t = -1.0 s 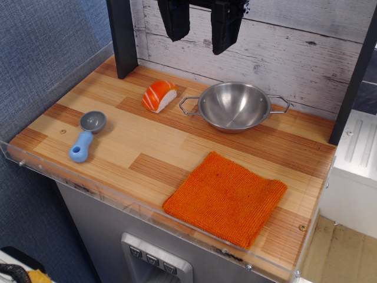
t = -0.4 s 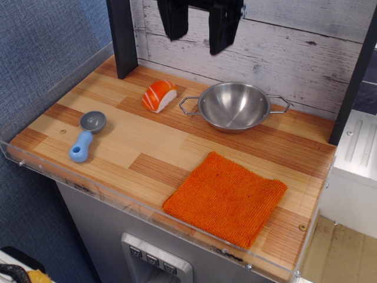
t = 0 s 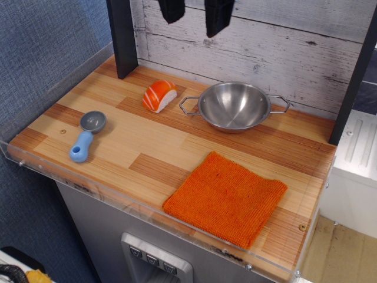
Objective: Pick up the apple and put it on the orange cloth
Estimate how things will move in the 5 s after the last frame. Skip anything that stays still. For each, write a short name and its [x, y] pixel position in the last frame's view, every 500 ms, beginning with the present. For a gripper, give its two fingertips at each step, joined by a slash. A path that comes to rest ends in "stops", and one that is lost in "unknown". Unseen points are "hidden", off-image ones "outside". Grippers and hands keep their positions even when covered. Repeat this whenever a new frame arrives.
orange salmon sushi toy: [160, 96] [160, 96] [160, 96] [160, 96] [160, 96] [160, 96] [160, 96] [165, 98] [170, 98] [160, 91] [132, 55]
two-handled steel bowl: [234, 107] [234, 107] [234, 107] [234, 107] [234, 107] [234, 107] [234, 107] [240, 107] [244, 107] stops
black robot gripper: [173, 22]/[212, 36] [140, 29]/[176, 41] [121, 36]/[156, 49] [122, 51]/[157, 65] [146, 74]/[181, 87] [156, 84]/[190, 96] [136, 82]/[168, 90] [146, 100]/[177, 109] [154, 111]/[183, 121] [146, 106]/[171, 113] [118, 71]/[145, 74]

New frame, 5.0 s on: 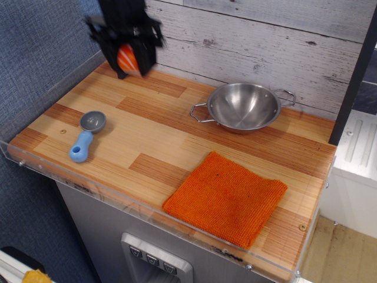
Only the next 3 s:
orange salmon sushi toy: [132, 55] [164, 45] [201, 104] [216, 137] [229, 169] [231, 174] [233, 179]
black robot gripper: [118, 71]/[145, 74] [149, 64]/[177, 73] [182, 123]/[211, 139] [196, 151]/[224, 169] [209, 178]/[234, 195] [204, 164]/[235, 183] [199, 149]/[235, 171]

